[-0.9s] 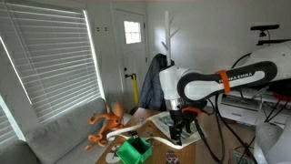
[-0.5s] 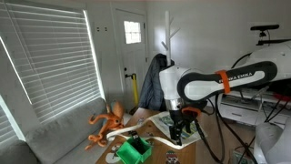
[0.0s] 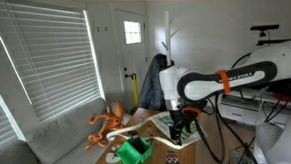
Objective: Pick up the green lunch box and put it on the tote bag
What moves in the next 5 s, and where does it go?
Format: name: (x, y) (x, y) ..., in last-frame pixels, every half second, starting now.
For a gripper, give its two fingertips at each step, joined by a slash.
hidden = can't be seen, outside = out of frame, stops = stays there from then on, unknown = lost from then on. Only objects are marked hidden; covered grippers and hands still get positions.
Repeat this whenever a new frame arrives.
green lunch box: (134, 151) (134, 151) (134, 151) (134, 151) (134, 151) (134, 151) (134, 151) (134, 151) (133, 146) (131, 142) (134, 134)
gripper: (189, 133)/(180, 145) (185, 132)/(175, 143) (172, 137)/(161, 146) (166, 140)/(155, 150) (164, 139)/(153, 149) (160, 140)/(150, 148) (155, 141)/(146, 147) (150, 140)/(142, 146) (144, 142)/(141, 145) (143, 141)/(142, 142) (144, 126)/(143, 126)

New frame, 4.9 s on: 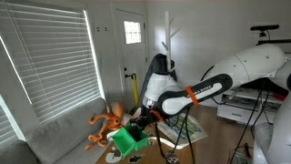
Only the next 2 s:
green lunch box: (130, 139) (144, 120) (160, 115) (170, 112) (172, 113)
gripper: (142, 131)/(141, 131) (155, 114)/(154, 114) (173, 113)/(172, 113) (184, 111)/(183, 110) (185, 112)/(184, 112)

